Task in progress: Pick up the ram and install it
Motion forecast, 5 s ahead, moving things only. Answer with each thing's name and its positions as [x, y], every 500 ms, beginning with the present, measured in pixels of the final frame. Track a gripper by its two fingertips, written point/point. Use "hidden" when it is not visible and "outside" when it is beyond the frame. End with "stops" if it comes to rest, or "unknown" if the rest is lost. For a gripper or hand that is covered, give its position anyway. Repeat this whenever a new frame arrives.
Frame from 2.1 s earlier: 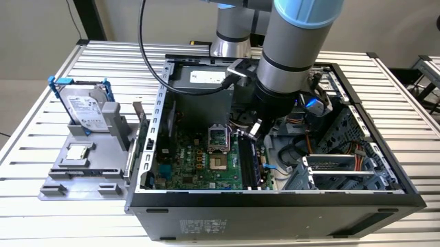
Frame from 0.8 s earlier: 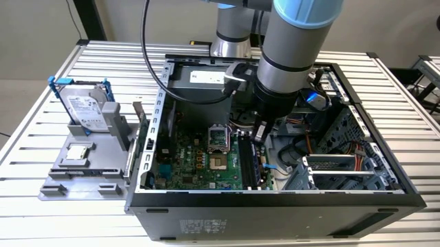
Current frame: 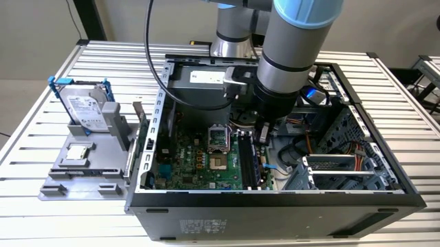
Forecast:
gripper: [257, 143]/[257, 143] [256, 143]/[256, 143] [256, 143]/[256, 143] [256, 144]/[256, 144] [256, 145]/[256, 145] [256, 146]/[256, 146] [257, 150]/[257, 150] [256, 152]/[256, 152] [255, 154]/[255, 154] [254, 155]/[254, 155] [256, 151]/[256, 151]

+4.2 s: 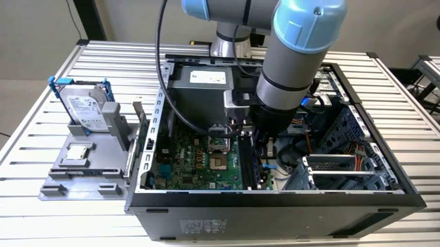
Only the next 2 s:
gripper: [254, 155]/[254, 155] [255, 154]/[255, 154] [256, 150]/[256, 150] [258, 146]/[258, 146] [259, 141]/[259, 141]

